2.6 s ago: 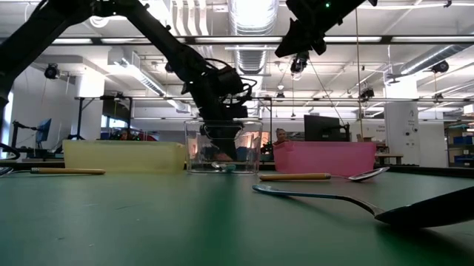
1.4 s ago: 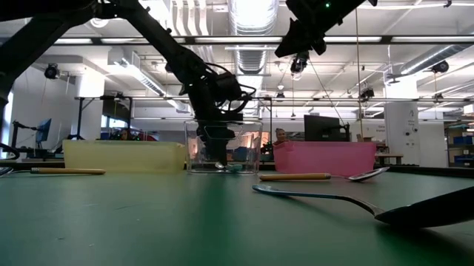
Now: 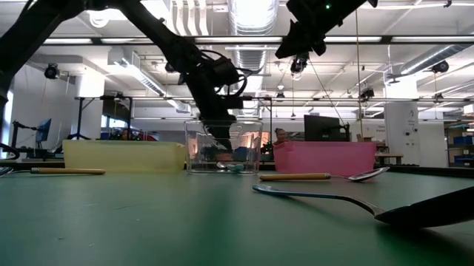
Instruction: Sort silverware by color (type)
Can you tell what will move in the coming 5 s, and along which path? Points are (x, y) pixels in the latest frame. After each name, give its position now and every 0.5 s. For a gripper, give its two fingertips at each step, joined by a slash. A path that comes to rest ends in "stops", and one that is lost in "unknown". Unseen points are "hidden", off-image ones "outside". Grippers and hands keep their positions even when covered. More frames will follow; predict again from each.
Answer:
wooden-handled spoon: (49, 171) (49, 171) (49, 171) (49, 171) (49, 171) (49, 171) (49, 171) (49, 171) (54, 171) (62, 170) (75, 166)
robot's left gripper: (229, 148)/(229, 148) (227, 107)/(227, 107) (200, 78)/(200, 78) (185, 70)/(185, 70) (175, 75)/(175, 75) (134, 101)/(134, 101) (80, 143)/(80, 143) (75, 152)/(76, 152) (62, 169)/(66, 169) (67, 179)/(69, 180) (97, 169)/(98, 168)
robot's right gripper: (276, 56)/(276, 57) (276, 65)/(277, 66) (268, 53)/(268, 54) (263, 39)/(264, 40) (260, 41)/(261, 42) (257, 53)/(258, 54) (254, 57)/(254, 58) (251, 51)/(251, 52) stops

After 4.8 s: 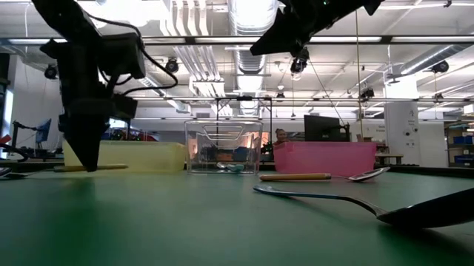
wooden-handled spoon: (67, 170) (87, 159) (108, 149) (187, 62) (212, 22) (209, 15) (202, 13) (195, 10) (199, 9) (206, 11) (222, 31)
robot's left gripper: (92, 172)/(93, 172) (108, 166)/(108, 165) (139, 143)/(139, 143) (206, 53)/(206, 52) outside outside outside outside outside outside (190, 30)/(198, 25)
robot's right gripper: (251, 52)/(251, 53) (250, 49)/(250, 50) (249, 48)/(250, 49) (244, 48)/(245, 49) (219, 56)/(221, 58) (222, 53)/(228, 55) (214, 53)/(222, 57) (200, 42)/(209, 47) (200, 39)/(205, 42) (208, 45)/(209, 46) (236, 60)/(236, 60)

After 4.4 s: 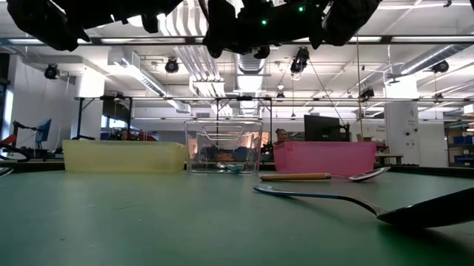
wooden-handled spoon: (203, 7) (217, 24) (244, 55) (260, 69) (276, 83) (284, 88) (287, 90) (287, 91) (286, 90) (270, 72) (226, 32)
robot's left gripper: outside (193, 17)/(199, 9) (193, 50)/(195, 50) (229, 51)/(229, 49) (254, 92)/(258, 96) (259, 77)/(263, 81) (262, 84)/(267, 86) (264, 93)/(268, 95) (265, 96)/(265, 96) (255, 86)/(255, 86) (206, 27)/(207, 26)
robot's right gripper: (205, 43)/(206, 43) (227, 55)/(227, 55) (276, 79)/(276, 79) (303, 104)/(303, 104) (306, 96)/(306, 96) (325, 97)/(325, 97) (325, 97)/(325, 98) (325, 98)/(325, 98) (322, 98)/(322, 98) (310, 68)/(313, 72) outside

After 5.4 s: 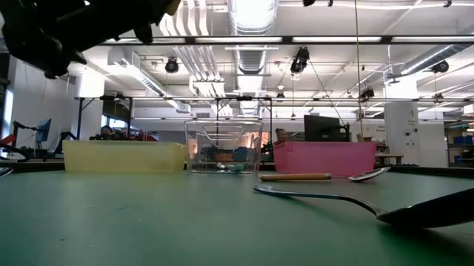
wooden-handled spoon: (176, 2) (194, 1) (209, 3) (210, 4) (220, 7) (220, 7) (236, 16) (279, 64) (299, 104) (310, 137) (315, 148)
robot's left gripper: outside outside outside outside outside outside (224, 16)/(227, 5) (185, 2)/outside (180, 7)/(186, 3) (178, 10)/(185, 7) (181, 10)/(188, 7)
robot's right gripper: outside outside outside outside outside outside (226, 6)/(227, 7) (276, 67)/(276, 67) (303, 113)/(304, 114) (312, 141)/(313, 141) (313, 154)/(315, 154)

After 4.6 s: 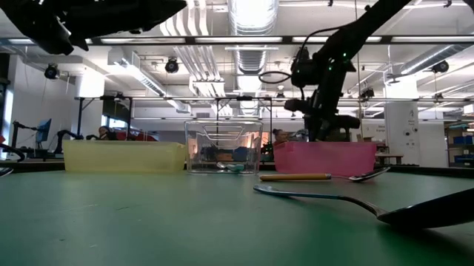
wooden-handled spoon: (313, 144) (315, 149) (317, 154) (320, 159) (321, 165) hidden hidden hidden hidden hidden hidden
robot's left gripper: (178, 8)/(185, 5) (182, 12)/(189, 9) (183, 12)/(190, 9) (183, 11)/(190, 8) (183, 11)/(190, 8) (183, 11)/(190, 8) (183, 11)/(190, 8) (183, 11)/(190, 8) (184, 15)/(191, 12) (190, 17)/(192, 9) (185, 21)/(181, 7)
robot's right gripper: (311, 146)/(313, 146) (313, 154)/(315, 154) (314, 154)/(316, 154) (319, 158)/(321, 159) (320, 166)/(322, 166) (315, 164)/(317, 165) (314, 164)/(319, 165) (309, 160)/(318, 162) (289, 130)/(296, 131) (255, 97)/(262, 98) (225, 69)/(230, 71)

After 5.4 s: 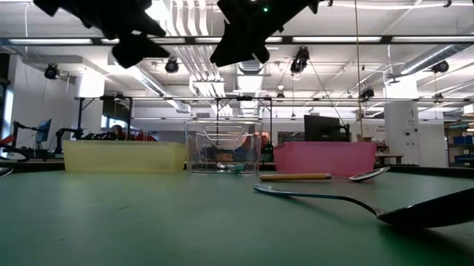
green-handled spoon: hidden hidden hidden hidden hidden hidden hidden (41, 117) (117, 56) (167, 47) (176, 73)
robot's left gripper: (170, 54)/(166, 36) (117, 76)/(118, 54) outside outside outside outside outside (5, 124)/(6, 123) (138, 47)/(138, 46) (170, 43)/(172, 43) (181, 68)/(183, 68)
robot's right gripper: (213, 61)/(217, 65) (232, 69)/(235, 72) (227, 62)/(230, 65) (225, 60)/(227, 63) (225, 60)/(227, 63) (225, 60)/(227, 63) (226, 61)/(228, 64) (239, 60)/(241, 63) (243, 64)/(245, 67) (205, 37)/(209, 42) (211, 31)/(216, 35)

